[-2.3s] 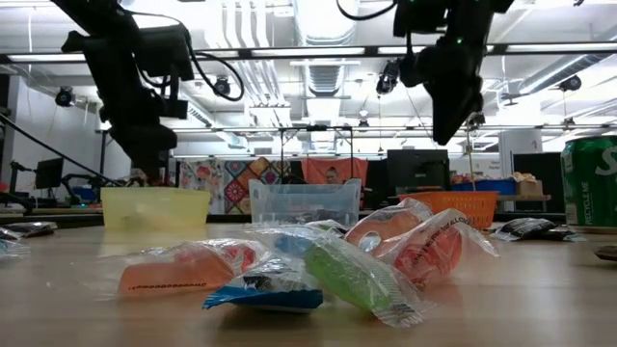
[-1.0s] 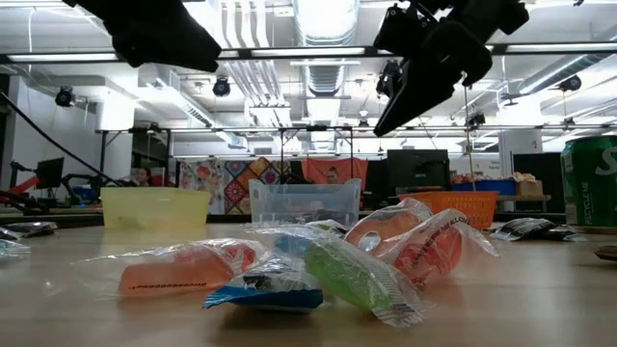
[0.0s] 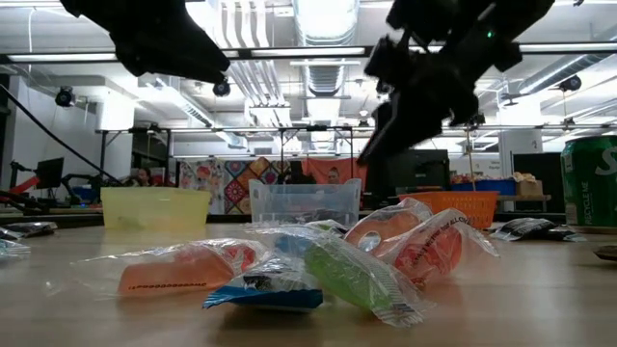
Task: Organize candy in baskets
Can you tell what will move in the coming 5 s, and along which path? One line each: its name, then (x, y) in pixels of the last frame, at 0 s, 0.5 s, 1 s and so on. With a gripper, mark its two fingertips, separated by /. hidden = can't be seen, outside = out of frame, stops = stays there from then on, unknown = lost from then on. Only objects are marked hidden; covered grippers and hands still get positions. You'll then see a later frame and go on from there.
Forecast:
brown wrapped chocolate bar: (339, 228) (339, 228) (346, 226) (338, 206) (320, 175) (309, 159) (316, 208) (316, 216) stops
robot's left gripper: (221, 79)/(226, 68) (221, 79)/(226, 68) (222, 78)/(226, 67) (222, 79)/(227, 67) (221, 99)/(227, 89) (216, 98)/(221, 87) (216, 98)/(220, 87) (216, 98)/(221, 86) (217, 96)/(223, 85) stops
robot's right gripper: (366, 166)/(358, 167) (364, 223)/(358, 214) (365, 237)/(362, 232) (356, 213)/(356, 213) (313, 131)/(314, 131) (309, 159)/(312, 158) (299, 144)/(303, 145) (323, 158)/(320, 158) (337, 192)/(335, 188) (334, 225)/(333, 218) (330, 235)/(330, 234)

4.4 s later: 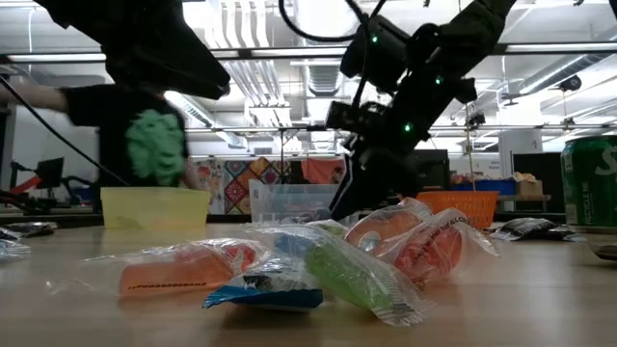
yellow-green ring gummy in clear wrapper: (323, 232) (323, 232) (323, 232) (323, 232) (323, 232) (320, 232) (309, 219) (298, 194) (300, 187) (301, 181) (251, 173)
robot's left gripper: (218, 94)/(225, 83) (219, 93)/(226, 82) (222, 98)/(228, 87) (237, 127)/(243, 122) (237, 128)/(244, 123) (238, 126)/(245, 121) (246, 128)/(251, 128) (266, 155)/(269, 167) (284, 162)/(289, 171) (288, 165)/(288, 165) (233, 123)/(233, 123)
robot's right gripper: (333, 218)/(332, 212) (330, 236)/(330, 232) (325, 215)/(325, 215) (325, 208)/(325, 208) (330, 233)/(332, 223) (328, 239)/(330, 234) (312, 213)/(312, 213) (302, 188)/(302, 188) (301, 179)/(301, 179) (300, 168)/(299, 174) (307, 96)/(307, 120)

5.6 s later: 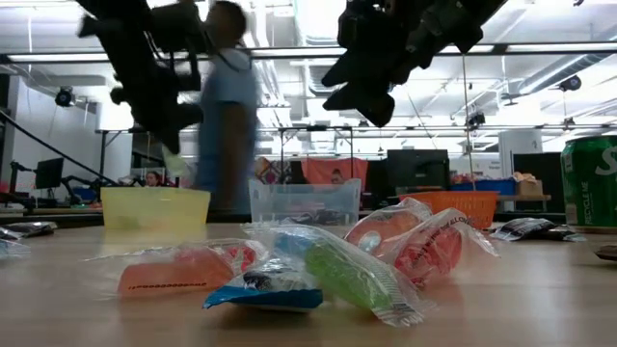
yellow-green ring gummy in clear wrapper: (175, 164) (158, 185) (154, 212) (154, 218) stops
dark and silver wrapped chocolate: (523, 228) (523, 228) (523, 228) (523, 228) (523, 228) (523, 228) (523, 228) (523, 228) (522, 229) (523, 229) (453, 200)
robot's left gripper: (174, 152)/(174, 152) (159, 180)/(159, 180) (156, 187)/(158, 189) (159, 183)/(162, 186) (201, 142)/(204, 144) (230, 108)/(230, 108) (241, 119)/(241, 119) (242, 118)/(242, 118) (252, 106)/(252, 106) (260, 95)/(261, 93) (258, 76)/(259, 73)
robot's right gripper: (325, 86)/(325, 106) (330, 92)/(329, 112) (331, 94)/(330, 113) (341, 105)/(341, 124) (391, 124)/(391, 144) (487, 158)/(484, 173) (542, 186)/(522, 185) (538, 218)/(519, 212) (530, 233)/(513, 226) (520, 234)/(519, 233) (400, 151)/(400, 151)

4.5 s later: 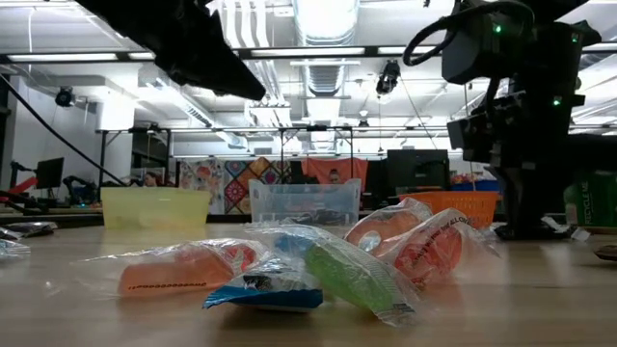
dark and silver wrapped chocolate: (523, 229) (453, 200) (382, 170) (323, 152) (310, 182) (297, 211) (294, 217) stops
brown wrapped chocolate bar: (29, 229) (29, 229) (29, 229) (29, 229) (29, 229) (29, 229) (28, 229) (27, 229) (50, 219) (79, 206) (210, 70)
flat dark wrapped chocolate bar: (550, 233) (544, 233) (538, 233) stops
robot's left gripper: (260, 95)/(261, 93) (258, 76)/(259, 73) (200, 88)/(200, 85) (133, 130)/(136, 130) (126, 140)/(130, 140) (97, 170)/(111, 177) (48, 188)/(62, 203) (23, 211)/(37, 225) (27, 228)/(33, 234) (88, 205)/(88, 205) (219, 64)/(219, 64)
robot's right gripper: (520, 234)/(519, 233) (400, 151)/(400, 151) (329, 116)/(329, 116) (316, 149)/(317, 149) (313, 149)/(325, 152) (310, 134)/(321, 140) (311, 139)/(322, 144) (311, 139)/(321, 145) (311, 139)/(321, 144) (308, 136)/(317, 142) (283, 81)/(284, 98)

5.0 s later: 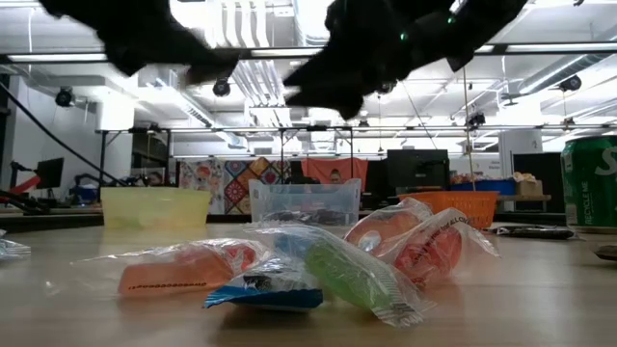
brown wrapped chocolate bar: (210, 70) (243, 48) (262, 44) (263, 50) (272, 85) (296, 139) (318, 180) (322, 205) (323, 215) stops
robot's left gripper: (219, 64)/(219, 64) (254, 32)/(254, 32) (276, 22)/(276, 22) (274, 28)/(274, 26) (262, 46)/(266, 41) (240, 88)/(246, 86) (238, 110)/(242, 107) (176, 174)/(172, 167) (34, 169)/(14, 165) outside outside
robot's right gripper: (283, 81)/(284, 98) outside/(261, 22) (261, 7)/(259, 25) (260, 17)/(260, 18) (263, 48)/(263, 49) (296, 129)/(297, 129) (307, 160)/(312, 162) (300, 139)/(307, 148) (308, 134)/(311, 146) (346, 143)/(344, 158) (370, 140)/(363, 158)

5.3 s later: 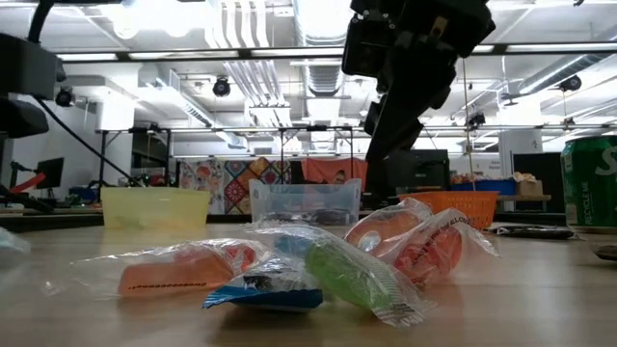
teal gummy in clear wrapper: (3, 242) (112, 173) (169, 157) (171, 175) (162, 198) (162, 216) stops
robot's left gripper: outside (118, 171)/(118, 172) (171, 155)/(171, 155) (172, 178)/(173, 178) (159, 189)/(161, 191) (156, 184)/(163, 190) (195, 156)/(200, 161) (238, 97)/(240, 94) (244, 82)/(246, 76) (251, 81)/(253, 74) (265, 63)/(268, 53)
robot's right gripper: (380, 140)/(372, 159) (418, 105)/(401, 130) (451, 88)/(425, 117) (455, 89)/(429, 118) (450, 97)/(426, 123) (454, 121)/(438, 144) (536, 195)/(528, 193) (542, 228)/(541, 220) (539, 225)/(539, 218) (534, 232)/(535, 226) (529, 243)/(530, 240)

